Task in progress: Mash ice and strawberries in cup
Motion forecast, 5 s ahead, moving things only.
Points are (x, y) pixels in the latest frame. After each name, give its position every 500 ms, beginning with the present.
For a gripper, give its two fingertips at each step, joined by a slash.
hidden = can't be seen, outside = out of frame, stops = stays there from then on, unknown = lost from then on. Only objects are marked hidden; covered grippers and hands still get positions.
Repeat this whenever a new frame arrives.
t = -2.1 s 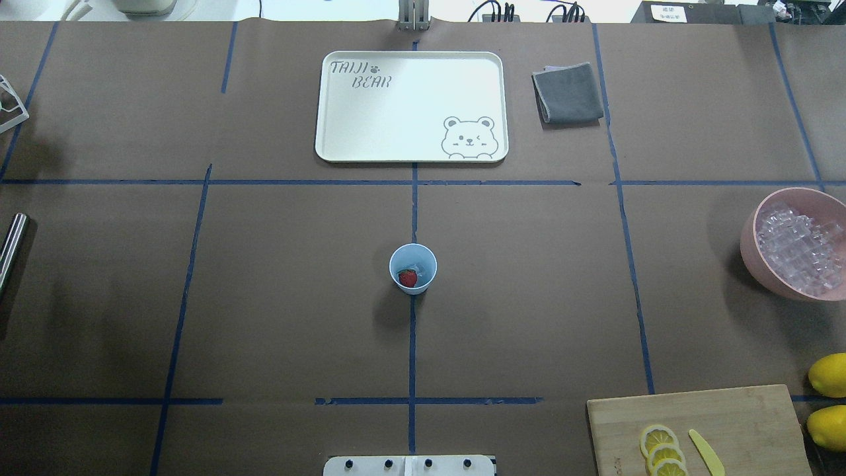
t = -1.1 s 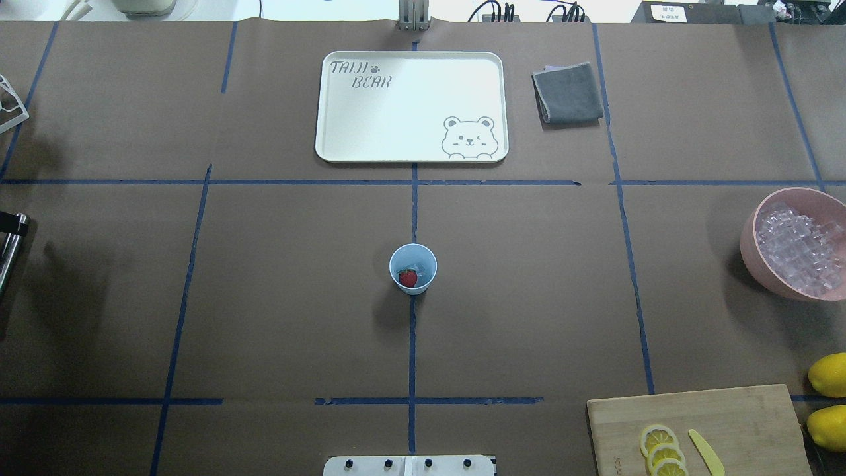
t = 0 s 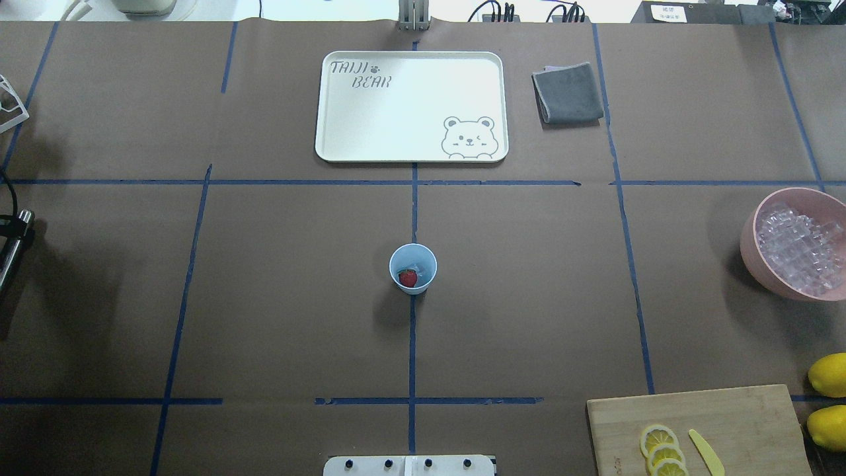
steel muddler with black tip: (9, 260) (41, 227) (110, 186) (220, 185) (319, 199) (391, 222) (419, 236) (424, 247) (427, 260) stops
robot's left gripper: (23, 235)/(37, 237) (59, 196)/(71, 200) (126, 126)/(135, 135) (241, 140)/(246, 153) (353, 161)/(359, 178) (415, 185)/(425, 205) (433, 204)/(444, 223) (436, 215)/(447, 233) (442, 238)/(452, 255) stops

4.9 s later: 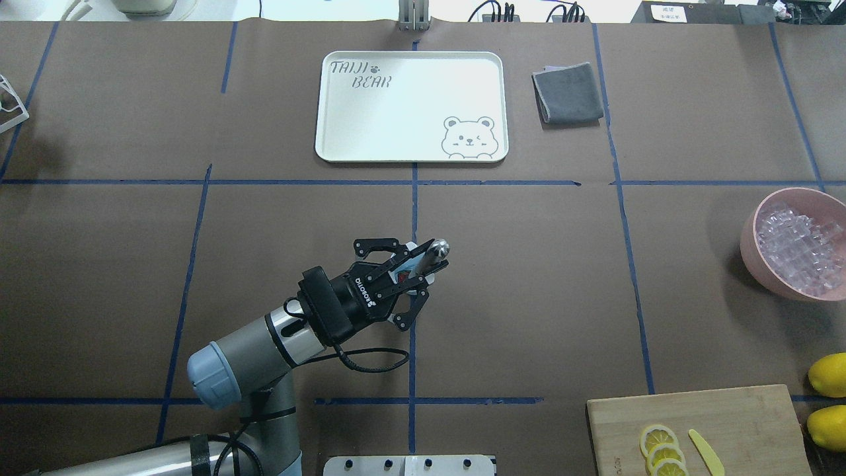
steel muddler with black tip: (427, 266) (432, 254) (433, 236) (427, 213) (409, 186) (371, 167) (280, 173) (163, 206) (45, 224) (26, 227) (7, 230)
robot's left gripper: (439, 243)/(450, 261) (446, 234)/(457, 252) (443, 198)/(455, 214) (431, 174)/(443, 184) (412, 143)/(425, 148) (372, 124)/(385, 125) (281, 136)/(296, 137) (177, 173)/(193, 174) (57, 192)/(74, 196) (8, 207)/(25, 209) (5, 218)/(20, 219)

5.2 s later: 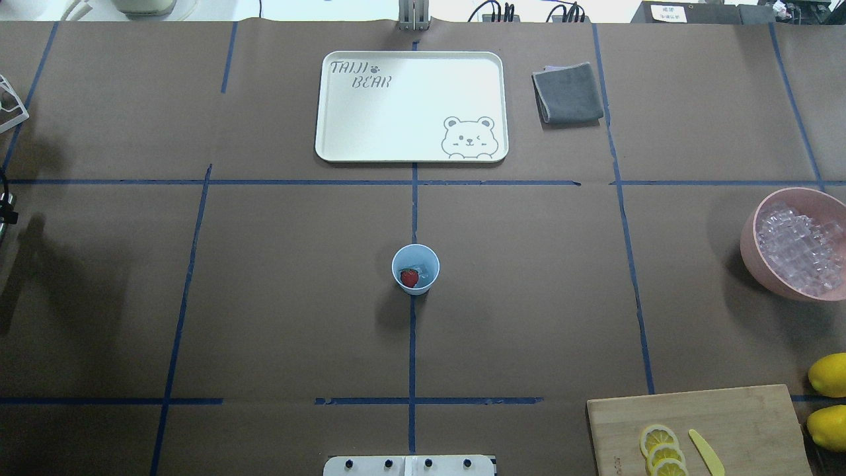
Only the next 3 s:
robot's left gripper: (4, 219)/(19, 221) outside/(20, 225) outside outside outside stops

